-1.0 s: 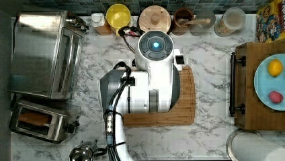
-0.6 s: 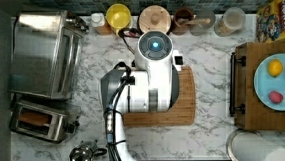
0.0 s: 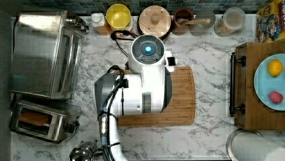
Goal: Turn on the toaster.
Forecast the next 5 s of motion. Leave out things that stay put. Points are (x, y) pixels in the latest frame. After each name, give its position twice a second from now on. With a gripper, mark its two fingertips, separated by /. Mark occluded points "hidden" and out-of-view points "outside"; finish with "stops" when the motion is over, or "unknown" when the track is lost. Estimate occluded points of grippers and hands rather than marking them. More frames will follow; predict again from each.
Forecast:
gripper: (142, 78)/(139, 76) (117, 85)/(113, 83) (93, 104)/(89, 103) (82, 119)/(77, 118) (79, 124)/(75, 124) (78, 135)/(74, 134) (71, 141)/(67, 140) (71, 137)/(67, 136) (72, 135)/(68, 134) (73, 131)/(69, 129) (77, 128)/(74, 127)

